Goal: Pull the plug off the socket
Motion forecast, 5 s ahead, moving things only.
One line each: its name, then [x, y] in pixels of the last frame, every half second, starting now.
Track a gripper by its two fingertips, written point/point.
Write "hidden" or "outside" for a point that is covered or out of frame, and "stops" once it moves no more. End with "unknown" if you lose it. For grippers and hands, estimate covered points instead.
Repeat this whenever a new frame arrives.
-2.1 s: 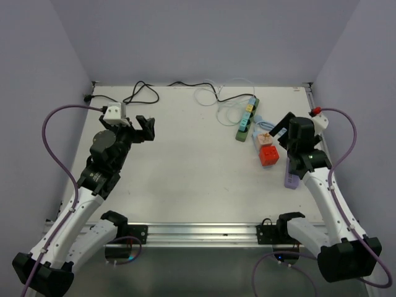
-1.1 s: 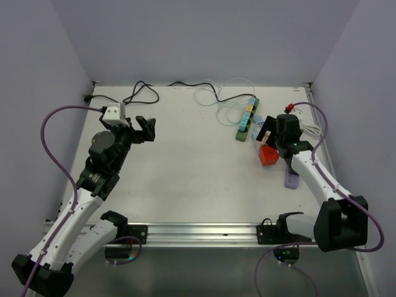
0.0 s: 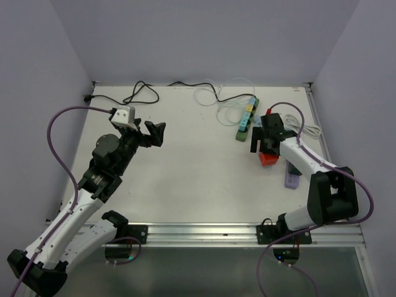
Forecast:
red cube adapter: [269, 155] [264, 158] [249, 168] [225, 185] [216, 183] [214, 178] [212, 171] [213, 169] [217, 165] [212, 168] [207, 170]
peach cube adapter: [264, 141] hidden [244, 154] [212, 173] [204, 171] [202, 166] [201, 159] [203, 158] [208, 156] [203, 157] [196, 159]
light blue power strip: [262, 149] [259, 153] [241, 165] [214, 184] [206, 179] [205, 177] [204, 172] [206, 171] [210, 170] [205, 172] [199, 173]
robot's left gripper: [142, 119]/[165, 123] [144, 119]/[167, 124] [145, 119]/[168, 124] [149, 120]/[171, 126] [158, 122]/[178, 130] [185, 142]/[201, 154] [191, 147]/[205, 159] [195, 152]/[208, 163] [201, 160]/[209, 167] [199, 158]/[208, 165] [194, 159]/[203, 165]
robot's right gripper: [256, 150]/[277, 152] [259, 154]/[273, 156] [247, 161]/[260, 162] [217, 182]/[227, 175] [208, 183]/[218, 173] [203, 176]/[214, 166] [202, 168]/[214, 159] [206, 167]/[218, 159] [210, 164]/[222, 157] [203, 166]/[215, 158] [199, 170]/[210, 161]

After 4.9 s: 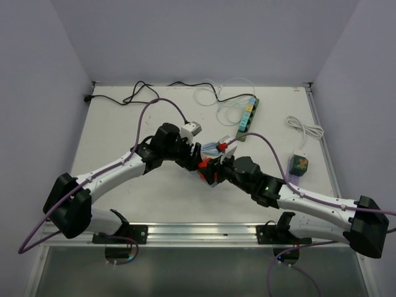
red cube adapter: [208, 170] [199, 175] [195, 171] [192, 170] [190, 174] [190, 175] [186, 173] [191, 182] [200, 189] [214, 175] [219, 176]
peach cube adapter: [197, 158] [189, 163] [186, 160] hidden hidden hidden hidden hidden hidden hidden [132, 140]
light blue power strip: [200, 173] [193, 173] [186, 172] [183, 173] [180, 174] [179, 174] [175, 174] [178, 178] [189, 183] [207, 168] [211, 169]
robot's left gripper: [195, 158]/[204, 165] [184, 162]/[194, 168] [177, 153]/[188, 160] [175, 153]/[186, 160] [174, 156]/[185, 163] [173, 155]/[185, 163] [169, 153]/[181, 160] [172, 147]/[184, 155] [166, 135]/[180, 141] [149, 133]/[163, 135] [124, 144]/[135, 138]
robot's right gripper: [200, 169]/[211, 161] [192, 176]/[202, 166] [190, 168]/[200, 161] [188, 167]/[197, 162] [184, 175]/[194, 167] [185, 174]/[195, 167] [181, 171]/[191, 165] [186, 184]/[196, 176] [194, 186]/[205, 180] [209, 169]/[222, 167] [214, 172]/[227, 169]

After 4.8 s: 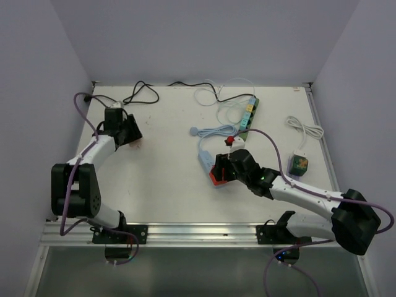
red cube adapter: [218, 176] [221, 177] [221, 178] [221, 178] [220, 178] [220, 178] [220, 178] [218, 178] [212, 178] [210, 179] [208, 180]
peach cube adapter: [134, 139] [130, 141] [129, 142] [128, 142] [128, 142] [128, 142] [126, 140] [123, 137] stops
light blue power strip: [210, 169] [213, 171] [213, 171] [212, 171] [212, 171] [211, 171] [211, 171] [209, 171] [203, 173] stops
robot's left gripper: [129, 139]/[141, 135] [125, 143]/[135, 137] [120, 145]/[134, 137] [113, 138]/[129, 129] [125, 128]/[138, 124] [131, 134]/[142, 131] [125, 136]/[137, 131] [139, 127]/[152, 124] [177, 146]/[189, 146] [181, 162]/[194, 161] [194, 155]/[196, 155]
robot's right gripper: [213, 171]/[225, 168] [215, 173]/[227, 170] [215, 173]/[227, 170] [214, 174]/[226, 171] [214, 174]/[226, 171] [214, 174]/[226, 171] [214, 174]/[226, 170] [213, 174]/[225, 170] [206, 175]/[217, 171] [205, 172]/[215, 169] [203, 178]/[214, 176]

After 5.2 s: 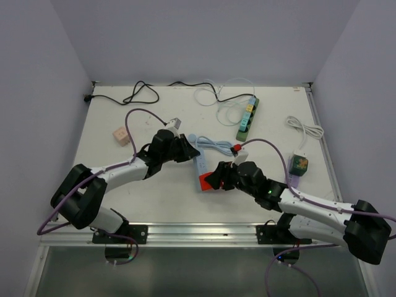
red cube adapter: [209, 181] [212, 181] [211, 181] [211, 178] [214, 170] [217, 174] [216, 175] [186, 157] [152, 135] [143, 128] [146, 129]
light blue power strip: [202, 172] [205, 170] [203, 172] [194, 176] [177, 172] [182, 139] [181, 121] stops
robot's left gripper: [195, 154]/[198, 153] [197, 154]/[201, 153] [192, 155]/[197, 155] [181, 161]/[186, 162] [177, 157]/[183, 158] [184, 116]/[188, 116] [173, 110]/[190, 107] [139, 70]/[162, 67] [119, 126]/[143, 124] [118, 125]/[143, 123] [122, 125]/[147, 124]
robot's right gripper: [206, 178]/[216, 176] [211, 177]/[222, 175] [205, 181]/[217, 176] [212, 166]/[223, 164] [211, 167]/[222, 165] [215, 170]/[226, 167] [218, 173]/[229, 170] [188, 161]/[199, 159] [139, 125]/[149, 125] [136, 125]/[147, 127] [165, 104]/[179, 105]

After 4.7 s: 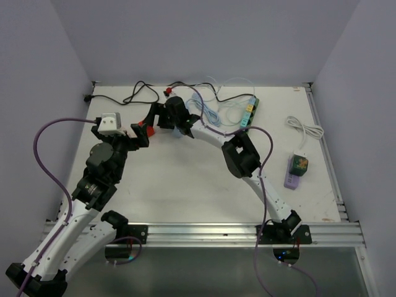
green power strip: [247, 119] [247, 119] [247, 119] [247, 119] [248, 123] [244, 137] [230, 151] [220, 158] [218, 160] [220, 160] [222, 159]
teal plug: [243, 128] [243, 128] [243, 128] [243, 128] hidden [245, 146] [234, 160] [225, 168] [223, 169] stops
robot's left gripper: [120, 125]/[145, 124] [125, 125]/[150, 125] [130, 125]/[154, 127] [133, 125]/[156, 128] [133, 125]/[156, 128] [153, 129]/[174, 131] [180, 163]/[195, 167] [201, 172]/[214, 178] [213, 177]/[220, 179] [215, 179]/[220, 179] [212, 178]/[217, 178]
robot's right gripper: [144, 122]/[158, 124] [198, 88]/[213, 89] [229, 118]/[243, 118] [235, 122]/[247, 123] [242, 126]/[247, 126] [242, 142]/[248, 143] [232, 163]/[237, 164] [222, 168]/[226, 169] [219, 170]/[224, 171] [222, 171]/[226, 172] [222, 172]/[227, 173]

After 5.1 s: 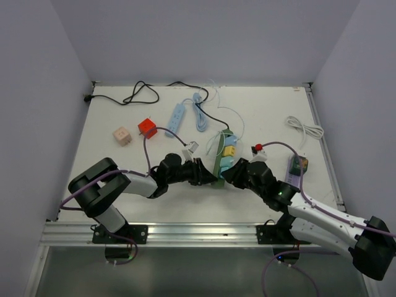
green power strip: [223, 158] [224, 159] [222, 158] [217, 159] [216, 158] [217, 155] [219, 151] [220, 150] [211, 155] [207, 155] [205, 155]
teal plug: [225, 171] [229, 171] [228, 169] [222, 169] [221, 169] [220, 168] [221, 167] [221, 165] [225, 161] [238, 151] [253, 137]
robot's left gripper: [212, 178]/[216, 178] [198, 180]/[200, 180] [204, 178]/[213, 179] [215, 183]/[223, 183] [217, 185]/[222, 185] [216, 185]/[220, 185] [216, 184]/[219, 183] [213, 178]/[218, 178] [205, 178]/[209, 178] [199, 178]/[203, 178] [196, 178]/[200, 178]
robot's right gripper: [223, 172]/[228, 174] [227, 170]/[232, 171] [224, 168]/[229, 170] [219, 169]/[224, 170] [218, 171]/[223, 172] [217, 171]/[222, 172] [218, 171]/[223, 172] [217, 167]/[222, 168] [218, 165]/[223, 167] [249, 151]/[253, 154] [252, 129]/[256, 134]

